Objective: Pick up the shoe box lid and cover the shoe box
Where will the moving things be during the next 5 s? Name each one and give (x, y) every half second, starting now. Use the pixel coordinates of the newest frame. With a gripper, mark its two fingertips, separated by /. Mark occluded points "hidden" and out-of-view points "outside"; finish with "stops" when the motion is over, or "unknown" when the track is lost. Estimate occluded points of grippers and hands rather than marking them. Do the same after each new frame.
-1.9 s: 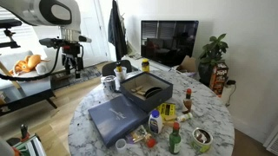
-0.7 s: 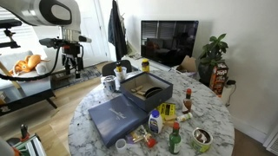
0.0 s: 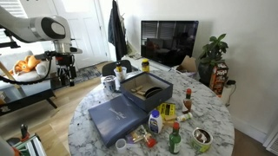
gripper: (72, 87)/(64, 86) (73, 91)/(66, 90) (77, 93)/(70, 92) (84, 99)/(78, 98) (84, 99)/(77, 99) (80, 101)/(74, 104) (85, 105)/(80, 108) (86, 105)/(82, 108) (90, 106)/(87, 108) (93, 107)/(91, 109) (94, 108)/(93, 110)

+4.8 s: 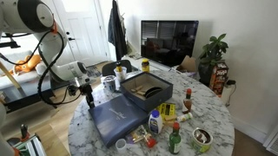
dark blue shoe box lid: (117, 118) (117, 118) (117, 118) (117, 118) (117, 119) (118, 119) (117, 118) (115, 115) (113, 112) (110, 109) (112, 103)
gripper: (94, 108)/(93, 110) (96, 108)/(95, 110) (96, 108)/(95, 111) (98, 108)/(97, 112) (99, 111)/(98, 113) (99, 110)/(99, 112) (98, 107)/(98, 109) (95, 104)/(96, 105) (89, 98)/(89, 98) (86, 94)/(86, 94) (88, 91)/(88, 91)

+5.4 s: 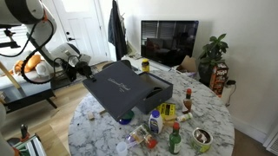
dark blue shoe box lid: (119, 89) (127, 82) (132, 78) (136, 78) (139, 78) (140, 78) (140, 80) (141, 81) (141, 81) (143, 82) (145, 82)
gripper: (95, 81)/(95, 81) (106, 75)/(106, 75) (113, 73)/(113, 74) (117, 73)/(117, 74) (120, 74)/(120, 74) (121, 74)/(122, 74) (123, 74)/(123, 75) (124, 74)/(124, 75) (124, 74)/(124, 75) (124, 72)/(124, 77) (124, 71)/(124, 77)

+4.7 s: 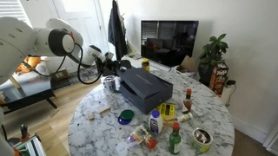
gripper: (124, 72)/(124, 76) (123, 70)/(122, 77) (120, 70)/(119, 77) (117, 65)/(116, 72) (118, 64)/(117, 70) (122, 63)/(121, 66) (129, 69)/(128, 68) (129, 71)/(128, 68) (125, 77)/(124, 73) (123, 81)/(122, 77) (122, 79)/(122, 74)

